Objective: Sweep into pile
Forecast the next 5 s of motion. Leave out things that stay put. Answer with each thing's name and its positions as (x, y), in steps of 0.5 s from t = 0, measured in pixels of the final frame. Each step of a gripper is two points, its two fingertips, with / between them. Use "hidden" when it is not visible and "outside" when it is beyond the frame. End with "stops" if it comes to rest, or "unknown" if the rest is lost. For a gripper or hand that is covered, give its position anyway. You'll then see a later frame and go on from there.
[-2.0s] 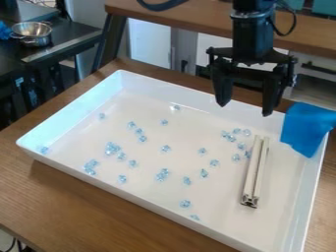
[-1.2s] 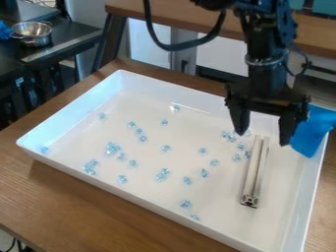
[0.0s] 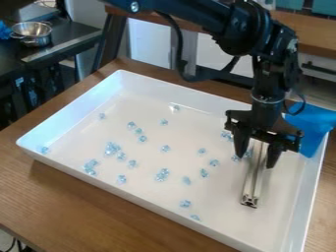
silver aluminium bar: (255, 172) (241, 161) (224, 153) (173, 154) (113, 150) (130, 130) (198, 129) (231, 157) (223, 175) (208, 186) (163, 168)
blue crystal beads: (164, 153) (163, 153) (159, 153) (145, 152) (118, 150) (107, 148) (106, 147) (106, 147) (106, 147) (105, 147) (100, 146)
black robot gripper: (240, 157)/(269, 168) (236, 146)/(255, 151) (218, 140)/(236, 142) (166, 142)/(184, 140) (105, 140)/(122, 137) (122, 120)/(139, 116) (191, 118)/(208, 114) (224, 144)/(242, 143) (216, 159)/(235, 160) (201, 168)/(220, 171) (158, 153)/(176, 156)

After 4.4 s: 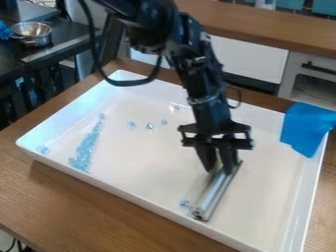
silver aluminium bar: (216, 189) (172, 172) (128, 154) (104, 138) (160, 127) (209, 129) (253, 139) (244, 145) (234, 151) (216, 135) (211, 128)
blue crystal beads: (106, 147) (101, 146) (97, 145) (93, 144) (91, 144) stops
blue tape piece: (307, 127) (306, 125) (304, 124) (303, 123) (303, 123) (303, 123) (303, 123) (303, 123) (303, 123) (303, 123) (301, 116)
black robot gripper: (210, 172)/(229, 174) (167, 156)/(185, 159) (124, 140)/(141, 144) (101, 125)/(117, 130) (159, 113)/(174, 117) (206, 116)/(223, 119) (247, 128)/(265, 129) (238, 133)/(256, 134) (229, 138)/(247, 139) (210, 124)/(227, 122) (204, 117)/(220, 115)

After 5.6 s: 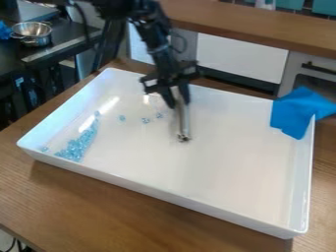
silver aluminium bar: (182, 116) (135, 118) (109, 126) (84, 147) (111, 155) (189, 153) (227, 175) (219, 184) (199, 186) (163, 176) (130, 168)
blue crystal beads: (88, 140) (84, 141) (78, 143) (61, 155) (56, 168) stops
white plastic tray: (184, 144) (183, 144) (182, 145) (182, 148) (184, 156) stops
black robot gripper: (173, 108)/(188, 104) (123, 113)/(138, 106) (95, 122)/(110, 114) (68, 141)/(86, 135) (96, 147)/(114, 141) (175, 142)/(193, 136) (212, 162)/(231, 158) (205, 170)/(224, 166) (186, 171)/(206, 168) (155, 160)/(172, 158) (124, 152)/(141, 152)

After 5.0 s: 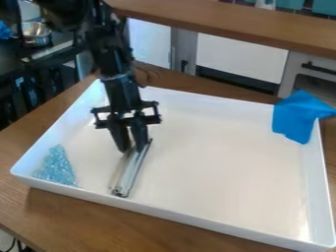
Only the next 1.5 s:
silver aluminium bar: (130, 168) (107, 153) (165, 116) (196, 110)
black robot gripper: (124, 152)/(141, 152) (101, 138)/(117, 137) (154, 106)/(172, 100) (180, 106)/(194, 97)

